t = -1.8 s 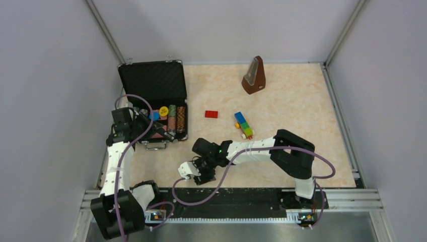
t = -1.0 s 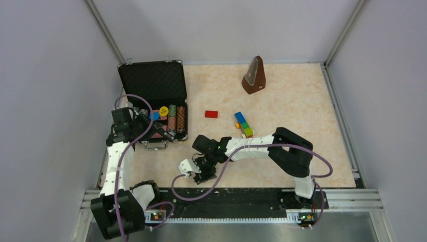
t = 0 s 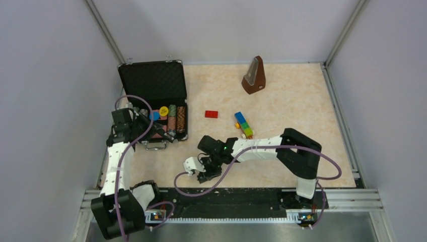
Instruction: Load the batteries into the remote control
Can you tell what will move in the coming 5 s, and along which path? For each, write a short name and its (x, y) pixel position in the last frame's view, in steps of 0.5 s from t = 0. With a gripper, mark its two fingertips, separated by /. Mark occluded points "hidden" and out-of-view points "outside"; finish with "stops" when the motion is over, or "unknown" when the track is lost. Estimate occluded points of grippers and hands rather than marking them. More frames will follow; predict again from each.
black remote control: (162, 132) (163, 132) (162, 132) (161, 132) (160, 132) (162, 134) (172, 138) (188, 141) (193, 140) stops
robot's left gripper: (160, 128)/(162, 126) (162, 128)/(163, 127) (162, 129)/(163, 127) (160, 129)/(162, 127) (159, 129)/(161, 127) (159, 129)/(161, 127) (173, 133)/(174, 132) (193, 134)/(194, 133) (196, 132)/(197, 131) (197, 133)/(199, 133) (199, 134)/(200, 134)
robot's right gripper: (208, 177)/(206, 173) (215, 172)/(216, 167) (218, 165)/(221, 161) (216, 173)/(224, 159) (214, 173)/(218, 160) (213, 170)/(216, 165) (216, 165)/(219, 160) (211, 157)/(215, 152) (208, 156)/(213, 152) (206, 152)/(210, 148) (203, 151)/(208, 148)

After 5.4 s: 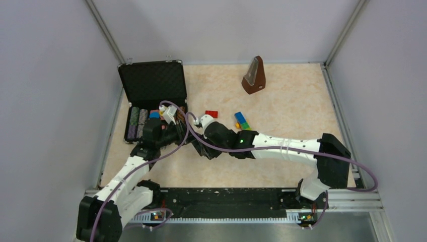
robot's right gripper: (203, 152)/(208, 148) (203, 152)/(208, 148) (202, 154)/(206, 150) (202, 154)/(206, 150) (202, 154)/(206, 150) (201, 154)/(206, 150) (201, 154)/(205, 150) (200, 153)/(205, 149) (200, 153)/(206, 149) (197, 150)/(206, 144) (194, 146)/(210, 137)

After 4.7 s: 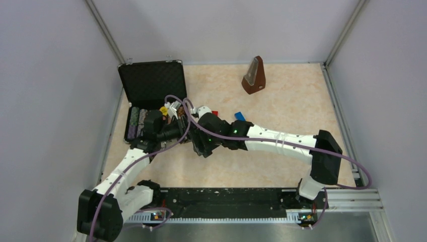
black remote control: (193, 140) (196, 134) (198, 129) (197, 127) (197, 126) (197, 124) (196, 123) (195, 126) (194, 129) (194, 132) (194, 135)
robot's left gripper: (204, 135)/(205, 135) (205, 129)/(205, 128) (199, 119)/(200, 118) (198, 119)/(198, 117) (196, 118)/(196, 116) (195, 115)/(194, 113) (191, 112)/(191, 110) (192, 113)/(192, 111) (195, 121)/(195, 119) (195, 123)/(195, 121) (194, 129)/(194, 116)
robot's right gripper: (195, 149)/(208, 141) (198, 140)/(215, 134) (210, 134)/(223, 138) (203, 127)/(212, 131) (198, 125)/(203, 128) (194, 123)/(195, 125) (190, 121)/(191, 122) (188, 122)/(189, 123) (187, 129)/(191, 132) (195, 133)/(198, 136) (195, 138)/(195, 139)

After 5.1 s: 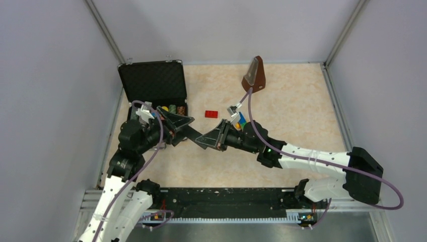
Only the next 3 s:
black remote control: (193, 136) (228, 131) hidden hidden hidden (225, 147) (225, 147)
robot's left gripper: (190, 130)/(193, 118) (173, 145)/(182, 133) (172, 146)/(183, 135) (155, 138)/(169, 127) (133, 138)/(149, 126) (138, 144)/(154, 134) (134, 157)/(149, 148)
robot's right gripper: (197, 139)/(197, 140) (230, 135)/(232, 135) (243, 140)/(245, 139) (232, 143)/(234, 142) (226, 154)/(231, 149) (220, 156)/(239, 146) (282, 136)/(299, 141)

